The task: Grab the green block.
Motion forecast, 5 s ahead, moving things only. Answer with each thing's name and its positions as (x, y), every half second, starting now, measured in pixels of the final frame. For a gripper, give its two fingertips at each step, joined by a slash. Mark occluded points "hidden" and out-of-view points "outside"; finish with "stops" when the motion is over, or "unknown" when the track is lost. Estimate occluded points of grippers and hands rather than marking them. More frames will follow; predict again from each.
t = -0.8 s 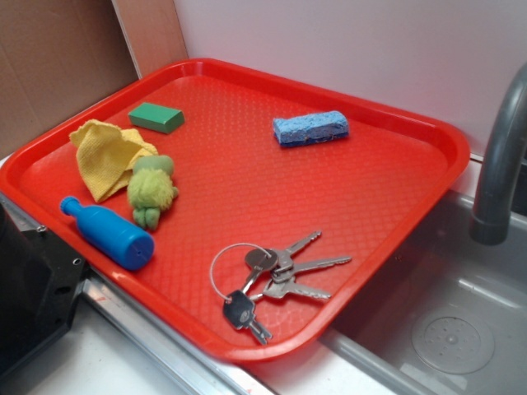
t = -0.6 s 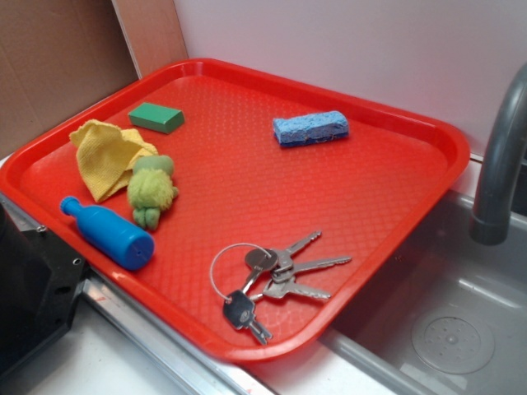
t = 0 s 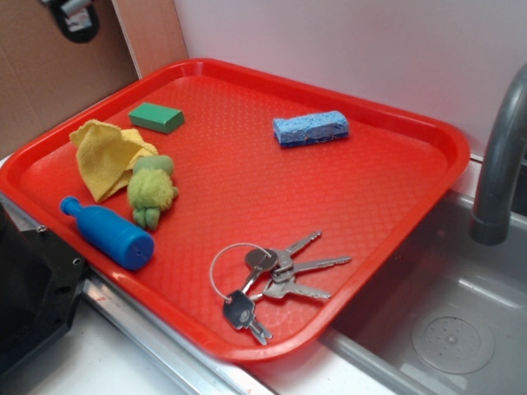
robot's right gripper: (71, 14)/(94, 38) (146, 45)/(138, 72) (156, 94)/(143, 125) (149, 108)/(136, 140) (142, 115)/(137, 136) (156, 45)/(157, 55) (150, 26)/(155, 42) (143, 67)/(158, 92) (117, 123)/(127, 149) (118, 128)/(127, 153) (172, 81)/(184, 106)

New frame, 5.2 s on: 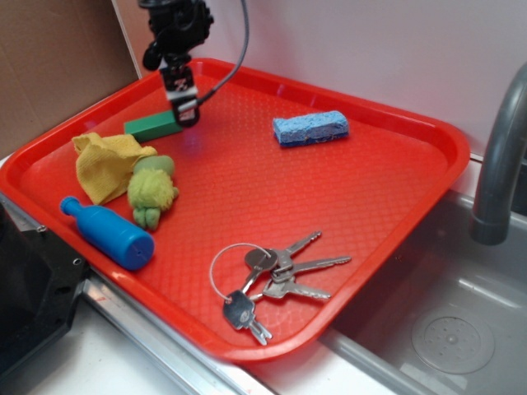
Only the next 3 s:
green block: (153, 125) (153, 125) (153, 125) (153, 125) (152, 128) (152, 94) (174, 18)
robot's right gripper: (176, 96)/(188, 121) (143, 99)/(154, 125) (148, 102)/(159, 128) (153, 119)/(163, 144) (157, 123)/(164, 141) (156, 92)/(164, 111) (177, 15)/(194, 37)

